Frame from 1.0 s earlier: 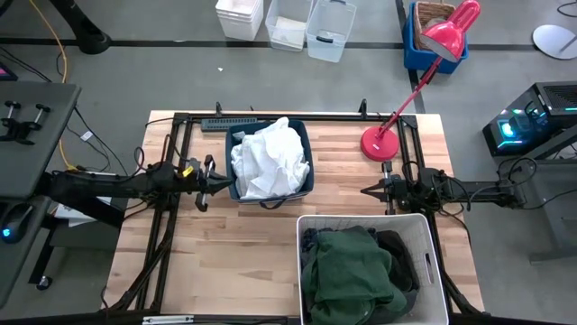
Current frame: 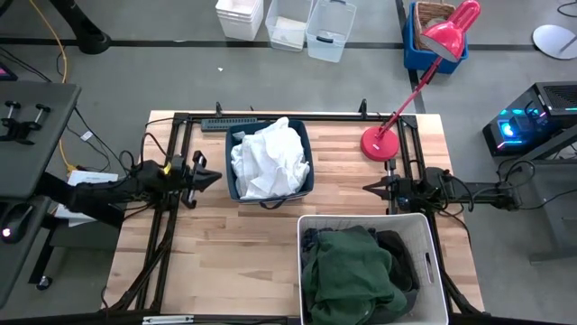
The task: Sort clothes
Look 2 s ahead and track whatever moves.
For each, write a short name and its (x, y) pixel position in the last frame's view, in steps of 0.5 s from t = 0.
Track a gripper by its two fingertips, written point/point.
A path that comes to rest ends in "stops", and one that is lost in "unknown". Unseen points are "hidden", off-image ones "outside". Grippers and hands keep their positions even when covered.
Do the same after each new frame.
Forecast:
left gripper: (222, 175)/(222, 175) (224, 180)/(224, 180) (226, 184)/(226, 184) stops

